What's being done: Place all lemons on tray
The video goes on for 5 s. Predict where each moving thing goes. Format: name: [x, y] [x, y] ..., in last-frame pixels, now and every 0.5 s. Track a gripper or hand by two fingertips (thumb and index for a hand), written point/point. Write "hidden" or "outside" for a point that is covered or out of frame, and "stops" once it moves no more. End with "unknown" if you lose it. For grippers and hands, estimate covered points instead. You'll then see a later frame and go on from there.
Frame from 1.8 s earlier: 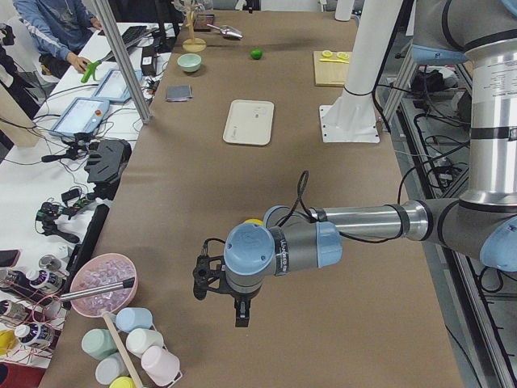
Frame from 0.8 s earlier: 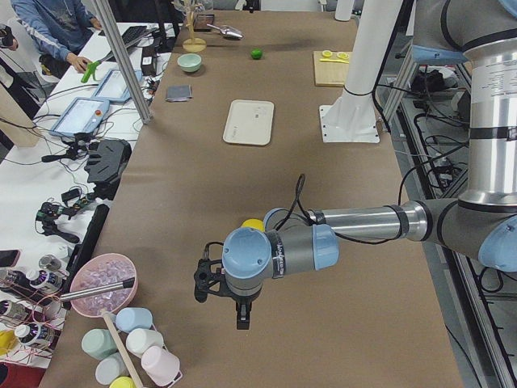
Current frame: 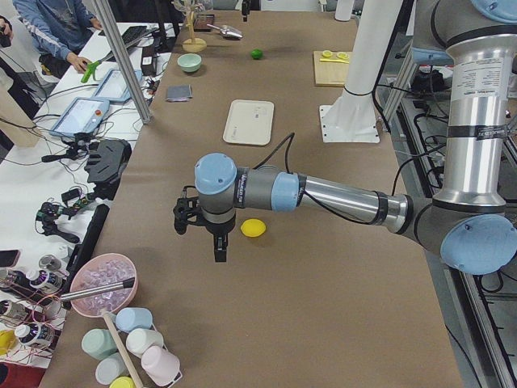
yellow lemon: [253, 228] [253, 228] [253, 228] [253, 228] [253, 228] [253, 228] [253, 228] [248, 216] [242, 202] [236, 188] [227, 167]
robot's left gripper: [222, 259]/[223, 230] [225, 238]/[226, 214] [229, 228]/[228, 206] [233, 228]/[232, 207] [245, 236]/[244, 214] [252, 236]/[250, 215] [251, 239]/[250, 219] [250, 235]/[250, 220] [251, 221]/[251, 207] [235, 199]/[236, 184] [221, 171]/[221, 158]
robot's right gripper: [247, 25]/[250, 18] [245, 37]/[247, 30] [243, 48]/[244, 41] [245, 54]/[246, 46] [248, 55]/[249, 47] [250, 58]/[251, 51] [253, 59]/[254, 52] [256, 62]/[256, 55] [258, 62]/[258, 56] [259, 61]/[259, 57] [253, 58]/[253, 53]

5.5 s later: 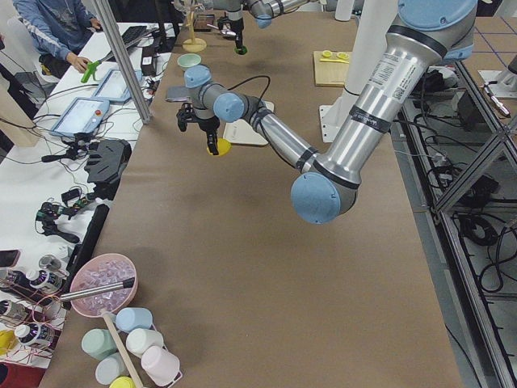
yellow lemon: [219, 146] [228, 134] [237, 125] [247, 122] [254, 127] [255, 130] [255, 131] [255, 131] [255, 131] hidden hidden
green lemon: [241, 50] [237, 58] [235, 64] hidden hidden hidden hidden hidden hidden [246, 106] [246, 106]
hand on the right: [99, 28]/[104, 29] [99, 28]/[104, 29] [106, 29]/[112, 30] [125, 33]/[136, 31] stops
robot's left gripper: [216, 155]/[216, 143] [224, 138]/[223, 127] [235, 132]/[233, 122] [245, 130]/[243, 120] [254, 133]/[252, 123] [254, 138]/[251, 128] [254, 138]/[251, 124] [250, 134]/[246, 120] [233, 135]/[229, 119] [212, 165]/[211, 147] [199, 203]/[201, 181]
robot's right gripper: [243, 57]/[243, 53] [235, 63]/[236, 58] [236, 75]/[238, 70] [240, 85]/[242, 80] [248, 96]/[250, 91] [250, 103]/[251, 98] [246, 109]/[247, 103] [240, 104]/[243, 95] [224, 83]/[227, 76] [221, 62]/[222, 55] [228, 46]/[228, 39]

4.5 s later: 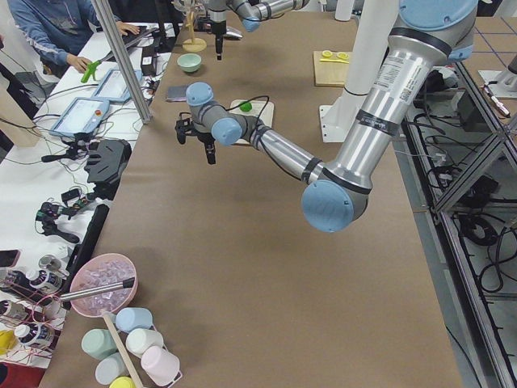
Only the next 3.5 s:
robot's left gripper: [213, 164]/[211, 145] [199, 202]/[201, 180] [212, 246]/[215, 220] [236, 266]/[237, 237] [234, 287]/[233, 257] [223, 288]/[222, 257] [224, 293]/[222, 262] [227, 298]/[225, 266]
robot's right gripper: [220, 63]/[222, 56] [228, 47]/[228, 40] [235, 31]/[235, 25] [244, 21]/[245, 15] [248, 14]/[250, 8] [251, 12]/[253, 6] [253, 11]/[255, 5] [256, 11]/[259, 4]

